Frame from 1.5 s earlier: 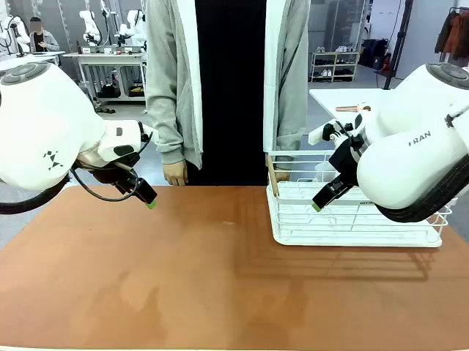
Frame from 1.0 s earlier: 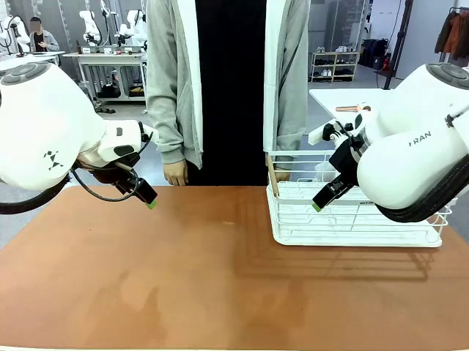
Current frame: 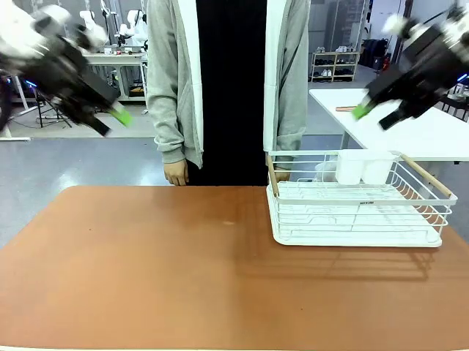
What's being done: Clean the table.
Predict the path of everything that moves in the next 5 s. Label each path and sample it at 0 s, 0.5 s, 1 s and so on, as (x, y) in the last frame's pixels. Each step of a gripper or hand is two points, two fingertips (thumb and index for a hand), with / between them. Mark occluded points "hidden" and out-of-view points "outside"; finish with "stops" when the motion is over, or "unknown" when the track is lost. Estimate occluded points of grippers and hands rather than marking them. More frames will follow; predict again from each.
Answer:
pink lint roller: (356, 109) (356, 109) (356, 109) (356, 109) (356, 109) (356, 109) (358, 109) (369, 109) (285, 104) (236, 118) (248, 127)
hand on the left: (187, 181)/(183, 186) (187, 181)/(183, 186) (187, 181)/(184, 186) (193, 181)/(189, 186) (219, 178)/(215, 184) (245, 176)/(240, 181) (265, 174)/(259, 179) (258, 171)/(252, 175) (254, 129)/(257, 137) (219, 128)/(223, 134) (203, 139)/(206, 144)
hand on the right: (275, 180)/(278, 185) (275, 180)/(278, 185) (275, 180)/(278, 185) (280, 175)/(284, 180) (305, 151)/(310, 154) (331, 127)/(337, 128) (353, 108)/(361, 107) (365, 109)/(376, 104) (291, 97)/(291, 111) (241, 108)/(239, 120) (251, 117)/(247, 129)
robot's left gripper: (127, 127)/(109, 136) outside outside outside stops
robot's right gripper: (383, 126)/(359, 114) outside outside outside stops

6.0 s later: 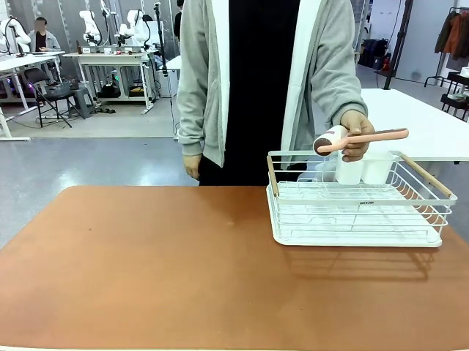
pink lint roller: (352, 140) (350, 139) (351, 138) (349, 141) (353, 141) (356, 142) (359, 142) stops
hand on the left: (198, 176)/(196, 180) (199, 173)/(198, 177) (198, 174)/(196, 178) (194, 175)/(192, 178) (191, 177)/(189, 181) (189, 179)/(187, 183) (187, 180)/(184, 184) (182, 181)/(180, 185) (179, 183)/(177, 187) (185, 181)/(183, 187) (223, 175)/(224, 183)
hand on the right: (352, 134)/(342, 148) (350, 133)/(341, 147) (351, 131)/(343, 146) (349, 133)/(341, 148) (353, 134)/(345, 148) (356, 134)/(348, 149) (359, 134)/(351, 150) (360, 134)/(352, 151) (331, 144)/(327, 158) (279, 163)/(284, 168) (334, 157)/(343, 162)
robot's right gripper: outside outside (459, 147)/(461, 99) (405, 152)/(398, 109) (389, 156)/(378, 117) (378, 150)/(371, 127) (375, 140)/(374, 137) (378, 142)/(376, 133) stops

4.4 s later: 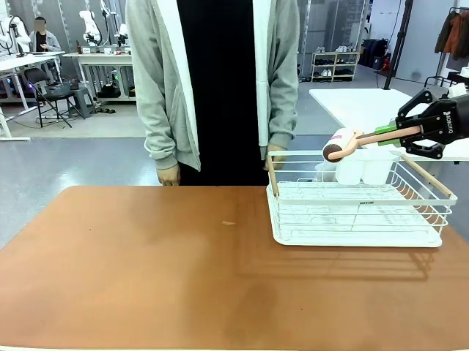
pink lint roller: (362, 143) (362, 143) (362, 143) (362, 143) (362, 143) (362, 143) (362, 143) (362, 143) (376, 141) (380, 146) (376, 157)
white wire dish rack: (358, 200) (358, 200) (358, 200) (350, 190) (343, 179) (308, 163) (256, 144) (220, 136) (223, 135) (227, 136) (228, 136)
hand on the left: (178, 184)/(175, 189) (213, 173)/(215, 178) (264, 186)/(259, 203) (262, 177)/(258, 194) (260, 167)/(257, 186) (234, 151)/(231, 170) (193, 130)/(190, 149) (171, 123)/(165, 138) (179, 125)/(172, 139) (184, 126)/(176, 139) (183, 127)/(176, 139)
hand on the right: (270, 165)/(275, 170) (316, 154)/(323, 157) (409, 168)/(421, 181) (396, 166)/(409, 176) (383, 163)/(397, 171) (350, 152)/(363, 161) (305, 135)/(314, 147) (270, 129)/(279, 141) (272, 130)/(281, 142) stops
robot's right gripper: (378, 142)/(376, 134) (378, 142)/(376, 134) (378, 142)/(376, 134) (378, 142)/(376, 134) (378, 142)/(376, 134) (378, 142)/(376, 134) (378, 142)/(376, 134) (378, 142)/(376, 134) (386, 138)/(382, 129) (400, 139)/(393, 135) (382, 162)/(375, 159)

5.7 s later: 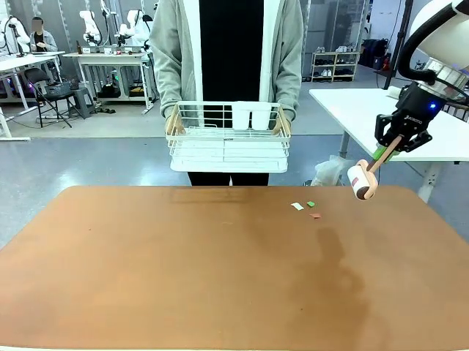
pink lint roller: (371, 172) (351, 178) (344, 183) (347, 192) (340, 195) (333, 198) (307, 200) (277, 197) (295, 185) (345, 169) (376, 170)
white wire dish rack: (228, 137) (226, 138) (226, 138) (226, 139) (226, 140) (226, 140) (225, 141) (223, 141) (219, 142) (216, 141) (215, 139)
white paper scrap: (298, 206) (298, 206) (298, 206) (298, 206) (298, 206) (298, 206) (281, 202) (261, 193) (280, 181) (326, 170) (355, 170)
red paper scrap: (315, 216) (315, 216) (315, 216) (315, 216) (315, 216) (315, 216) (293, 218) (265, 220) hidden hidden hidden
hand on the left: (182, 129)/(175, 137) (180, 129)/(174, 138) (180, 130)/(174, 138) (180, 130)/(173, 139) (180, 131)/(173, 140) (181, 131)/(174, 140) (180, 132)/(173, 141) (178, 132)/(170, 142) (174, 132)/(166, 141) (170, 131)/(162, 140) (166, 129)/(159, 140)
hand on the right: (274, 132)/(283, 139) (273, 132)/(281, 140) (273, 132)/(281, 140) (272, 133)/(281, 140) (272, 133)/(281, 141) (272, 134)/(281, 142) (271, 134)/(280, 142) (270, 135)/(279, 143) (266, 135)/(276, 143) (264, 135)/(274, 142) (263, 131)/(272, 140)
robot's right gripper: (383, 161)/(376, 158) (361, 169)/(355, 166) (356, 174)/(351, 170) (361, 184)/(356, 180) (361, 191)/(356, 187) (358, 191)/(353, 187) (314, 195)/(310, 190) (289, 194)/(284, 189) (301, 173)/(296, 169) (362, 156)/(353, 154) (424, 151)/(413, 151)

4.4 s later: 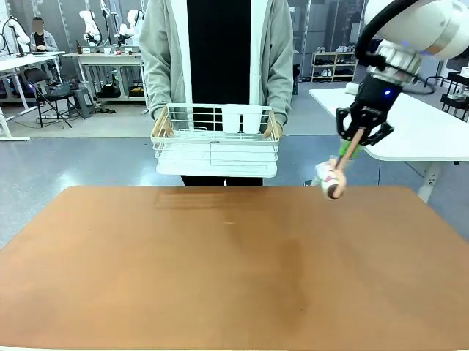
pink lint roller: (339, 169) (370, 170) (401, 170) (413, 170) (413, 170) (413, 170) (413, 170) (413, 170) (409, 172) (389, 178) (368, 184)
white wire dish rack: (216, 141) (215, 139) (214, 137) (221, 140) (232, 154) (225, 190) (224, 199) (224, 202) stops
white paper scrap: (320, 170) (350, 170) (379, 170) (391, 170) (391, 170) (391, 170) (391, 170) (391, 170) (390, 171) (384, 178) (379, 185)
hand on the left: (171, 132)/(163, 140) (166, 129)/(160, 140) (162, 127)/(157, 140) (167, 129)/(162, 142) (174, 135)/(168, 148) (159, 159)/(154, 174) (165, 168)/(160, 181) (176, 173)/(171, 182) (185, 177)/(180, 183) (186, 175)/(181, 181) (186, 174)/(183, 180)
hand on the right: (265, 135)/(274, 143) (263, 132)/(273, 140) (262, 129)/(271, 138) (269, 132)/(278, 141) (285, 147)/(297, 151) (288, 177)/(304, 180) (286, 182)/(299, 185) (284, 180)/(293, 184) (281, 177)/(286, 183) (273, 173)/(277, 179) (265, 168)/(269, 175)
robot's right gripper: (347, 158)/(339, 156) (418, 150)/(407, 150) (425, 152)/(414, 152) (424, 151)/(414, 152) (424, 151)/(414, 152) (424, 151)/(414, 152) (424, 151)/(414, 152) (424, 151)/(414, 152) (423, 151)/(412, 151) (398, 144)/(390, 141) (374, 172)/(370, 167)

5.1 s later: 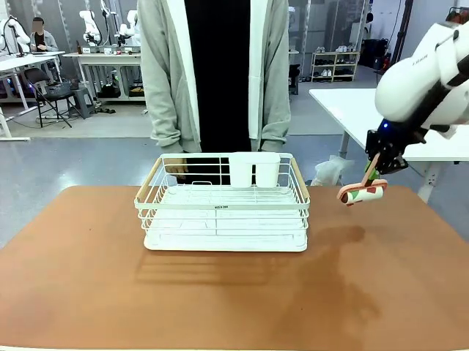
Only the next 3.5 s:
pink lint roller: (364, 186) (357, 191) (354, 194) (353, 197) (352, 201) (353, 207) (354, 213) (354, 213)
white paper scrap: (378, 186) (371, 191) (368, 195) (366, 199) stops
robot's right gripper: (372, 177)/(369, 172) (365, 183)/(362, 178) (358, 190)/(356, 184) (362, 195)/(355, 178) (364, 193)/(356, 174) (377, 197)/(364, 175) stops

